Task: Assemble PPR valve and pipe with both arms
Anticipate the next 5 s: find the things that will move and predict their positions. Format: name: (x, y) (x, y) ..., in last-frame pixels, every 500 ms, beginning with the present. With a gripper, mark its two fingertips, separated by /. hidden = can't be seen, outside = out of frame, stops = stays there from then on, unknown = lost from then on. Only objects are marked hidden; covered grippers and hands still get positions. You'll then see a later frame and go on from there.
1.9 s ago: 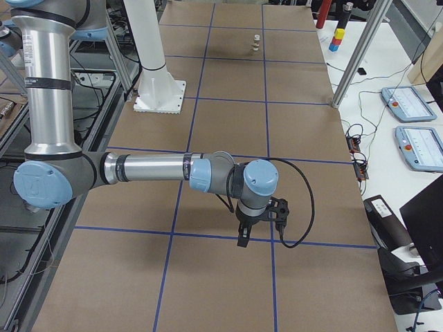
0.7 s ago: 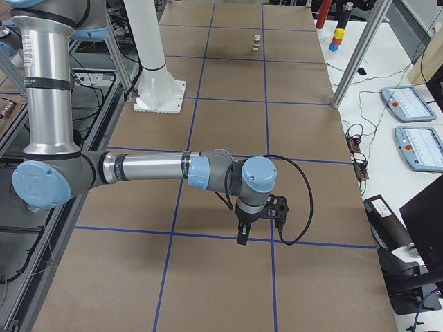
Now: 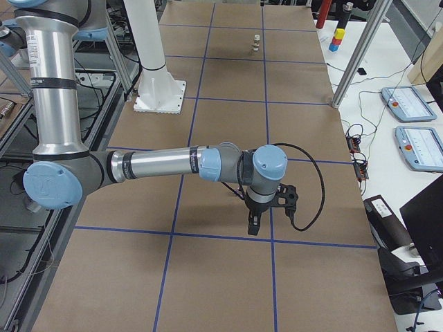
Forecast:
white PPR valve: (256, 43) (256, 43) (256, 43) (256, 43) (256, 43) (256, 43) (256, 43) (256, 42) (255, 47) (255, 56) (256, 65)
robot's left gripper: (264, 2)/(261, 7) (260, 22)/(259, 28) (258, 29)/(256, 36) (258, 34)/(256, 41) (258, 36)/(257, 43) (258, 37)/(257, 44) (257, 38)/(256, 43) (256, 39)/(256, 43) (253, 35)/(252, 38) (252, 34)/(252, 38) (255, 60)/(256, 65)
robot's right gripper: (253, 207)/(251, 231) (253, 217)/(252, 241) stops

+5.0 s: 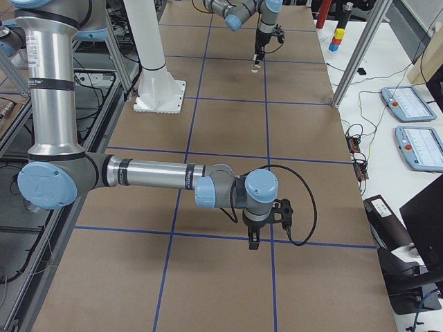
white PPR valve: (255, 64) (257, 81) (258, 92) stops
robot's left gripper: (255, 58)/(256, 63) (259, 82)/(260, 87) (257, 88)/(258, 94) (257, 89)/(258, 95) (257, 89)/(258, 95) (257, 90)/(257, 96) (256, 89)/(257, 96) (257, 86)/(258, 96) (263, 76)/(263, 86) (262, 64)/(262, 73) (260, 53)/(259, 61)
robot's right gripper: (252, 219)/(252, 244) (255, 214)/(256, 239) (255, 213)/(256, 238) (256, 213)/(256, 238) (256, 213)/(256, 238) (256, 213)/(256, 238) (256, 213)/(257, 238) (256, 213)/(257, 238) (257, 205)/(260, 229) (258, 189)/(260, 210) (255, 179)/(256, 199)

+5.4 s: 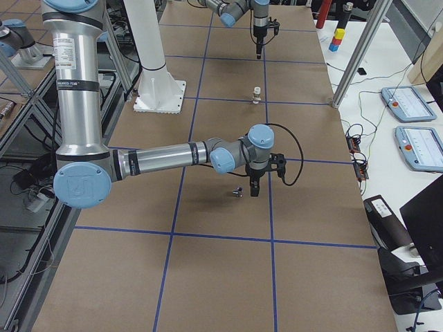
small metal pipe fitting: (237, 192) (237, 192) (237, 192) (237, 192) (237, 192) (237, 192) (237, 192) (238, 192) (239, 188) (243, 181) (258, 153)
robot's right gripper: (252, 175)/(253, 194) (247, 174)/(246, 192) (241, 179)/(240, 197) (240, 182)/(240, 200) (240, 183)/(239, 201) (240, 187)/(239, 199) (239, 186)/(239, 197) (239, 187)/(239, 197) (239, 190)/(239, 196) (242, 180)/(242, 186) (259, 154)/(259, 159)

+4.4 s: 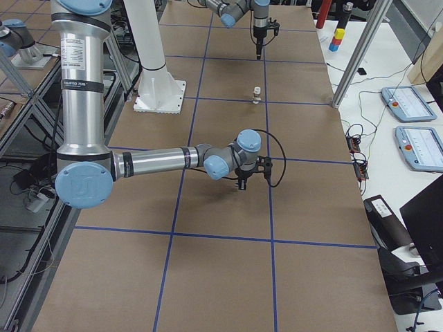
small metal pipe fitting: (240, 185) (256, 157) (270, 130) (270, 116) (269, 107) (267, 100) (267, 95) (267, 89) (266, 84) (263, 82) (260, 79)
robot's left gripper: (259, 52)/(258, 60) (259, 51)/(258, 59) (260, 46)/(258, 53) (262, 35)/(260, 43) (263, 21)/(260, 29) stops
robot's right gripper: (241, 183)/(241, 188) (256, 159)/(256, 164) (271, 128)/(271, 133) (272, 113)/(272, 118) (269, 103)/(269, 107) (268, 98)/(268, 102) (269, 90)/(270, 94) (269, 85)/(269, 89) (267, 81)/(267, 85) (264, 75)/(264, 79) (260, 76)/(260, 79)

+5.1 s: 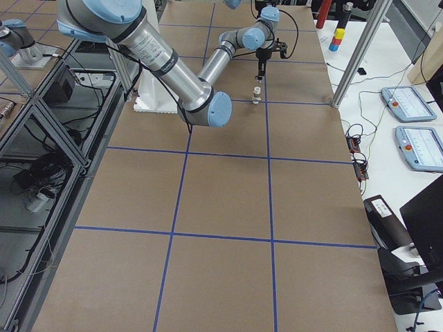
small metal pipe fitting: (259, 78) (258, 80) (257, 81) (257, 82) (257, 83) (257, 83) stops
robot's right gripper: (260, 76)/(260, 80) (259, 78)/(259, 82) (258, 80)/(258, 83) (257, 82)/(258, 85) (257, 82)/(258, 85) (258, 82)/(258, 85) (258, 83)/(258, 86) stops

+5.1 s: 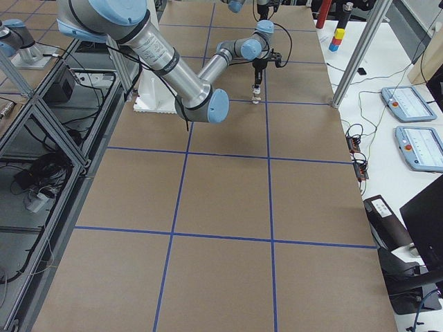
robot's left gripper: (265, 25)/(262, 33) (265, 25)/(262, 33) (265, 25)/(262, 33) (265, 25)/(262, 33) (265, 25)/(262, 33) (264, 24)/(261, 32) (257, 17)/(254, 23) (253, 3)/(249, 10) outside/(248, 5) outside outside
robot's right gripper: (256, 85)/(256, 88) (256, 86)/(256, 89) (257, 85)/(257, 90) (257, 80)/(258, 91) (261, 72)/(261, 84) (261, 87)/(262, 100) (268, 136)/(274, 152) (266, 186)/(273, 206) (257, 219)/(259, 243) (256, 222)/(256, 246) (254, 225)/(254, 250)

